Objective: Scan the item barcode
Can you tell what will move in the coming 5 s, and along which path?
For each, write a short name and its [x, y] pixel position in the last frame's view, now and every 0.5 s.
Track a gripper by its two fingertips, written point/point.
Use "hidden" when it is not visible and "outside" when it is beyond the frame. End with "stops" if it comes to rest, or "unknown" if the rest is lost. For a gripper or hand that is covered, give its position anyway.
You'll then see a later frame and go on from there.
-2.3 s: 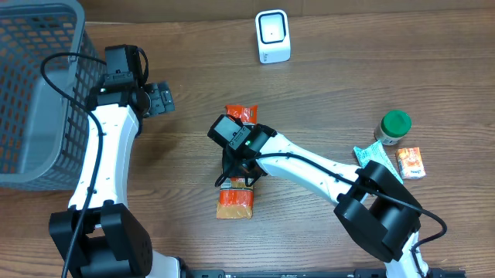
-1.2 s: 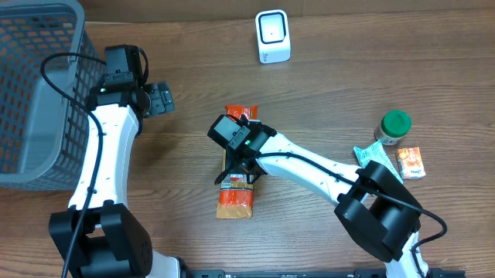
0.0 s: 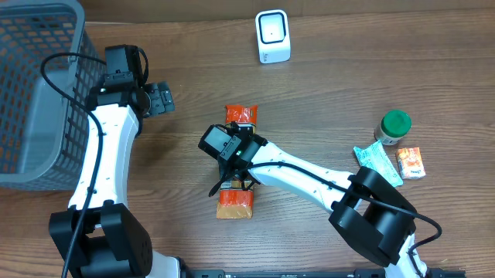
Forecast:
robot's right gripper: [229, 178]/[246, 176] [230, 180]/[247, 177] [237, 181]/[251, 179] [239, 178]/[254, 176] [242, 176]/[257, 173] [237, 175]/[254, 172] [240, 172]/[256, 170] [243, 168]/[255, 168] [243, 170]/[254, 170] [242, 174]/[252, 173] [247, 175]/[247, 175]

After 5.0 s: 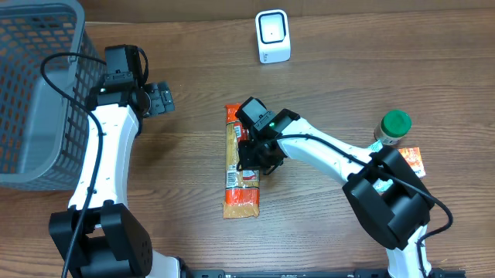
red stick sachet: [245, 150] [258, 136] [264, 133] [276, 104] [282, 63] [281, 28] [289, 24] [295, 32] [293, 38] [307, 50] [348, 71]
robot's right gripper: [247, 175]/[247, 175] [267, 153]/[267, 153] [276, 151]/[276, 151] [291, 141]/[291, 141] [308, 49]/[308, 49] [297, 38]/[297, 38] [305, 38]/[305, 38] [306, 46]/[306, 46] [301, 50]/[301, 50] [308, 42]/[308, 42] [358, 96]/[358, 96]

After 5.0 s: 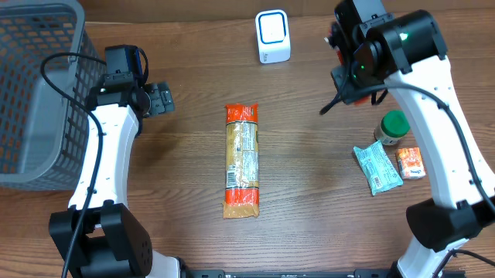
red stick sachet: [348, 71] [360, 116] [367, 133] [369, 134] [369, 134] [364, 141] [342, 169] [336, 172] [336, 172] [340, 173] [350, 175]
robot's right gripper: [358, 96]/[358, 96] [363, 149]/[363, 149] [379, 154]/[380, 154] [381, 154]/[382, 154] [382, 154]/[383, 154] [382, 155]/[384, 154] [377, 153]/[382, 152] [329, 150]/[334, 149] [328, 173]/[336, 171] [324, 167]/[330, 166] [331, 177]/[331, 177]

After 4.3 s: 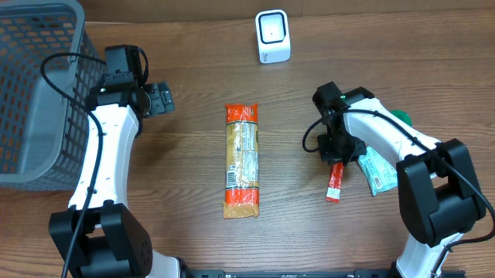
red stick sachet: [336, 172] [346, 174] [360, 176] stops
robot's left gripper: [121, 112]/[159, 101] [121, 112]/[159, 101] [121, 112]/[159, 101] [121, 112]/[159, 101] [121, 112]/[159, 101] [121, 112]/[159, 100] [121, 112]/[159, 101] [152, 119]/[181, 105] [199, 139]/[199, 139] [218, 144]/[218, 144] [225, 146]/[225, 146]
robot's right gripper: [334, 169]/[342, 167] [319, 169]/[319, 169] [355, 176]/[355, 176] [307, 158]/[313, 158] [252, 142]/[280, 142] [238, 149]/[271, 146] [241, 151]/[275, 148] [243, 150]/[276, 148] [243, 150]/[276, 147] [237, 161]/[269, 159] [250, 153]/[278, 155]

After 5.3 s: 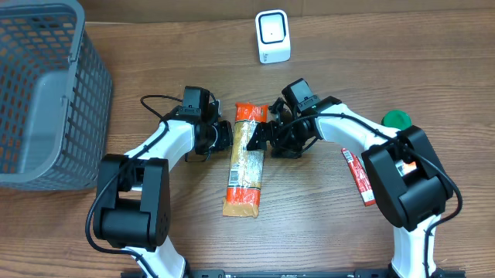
spaghetti pack with orange ends: [246, 160] [247, 160] [247, 159] [245, 158] [244, 158] [244, 156] [245, 156] [257, 156] [276, 148] [297, 103] [296, 38]
robot's left gripper: [229, 145]/[229, 145] [230, 153]/[231, 152] [231, 156]/[231, 155] [231, 156]/[231, 155] [231, 155]/[231, 155] [230, 154]/[230, 154] [230, 154]/[230, 154] [204, 147]/[204, 147] [153, 127]/[191, 118] stops
robot's right gripper: [247, 158]/[271, 162] [242, 161]/[261, 168] [237, 159]/[254, 165] [235, 158]/[248, 162] [236, 158]/[246, 160] [238, 158]/[245, 160] [240, 159]/[246, 160] [246, 160]/[251, 160] [274, 151]/[279, 149] [298, 113]/[302, 109] [299, 26]/[303, 21]

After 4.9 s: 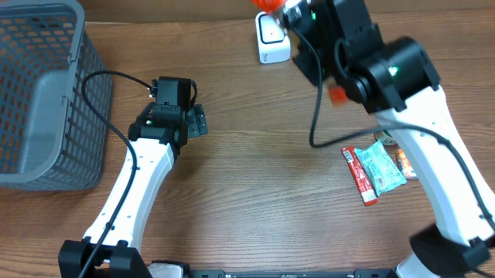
spaghetti pack with orange ends: [306, 46] [269, 15] [250, 9] [256, 12] [259, 11] [263, 8] [286, 49] [310, 94] [335, 138] [340, 141] [340, 141]
robot's right gripper: [309, 46]/[313, 41] [264, 18]/[266, 13] [246, 15]/[248, 11] [252, 19]/[254, 16] [253, 18]/[255, 15] [257, 15]/[259, 12] [280, 32]/[284, 28] [340, 113]/[345, 112] [326, 133]/[347, 130] [319, 134]/[355, 129] [319, 134]/[355, 129]

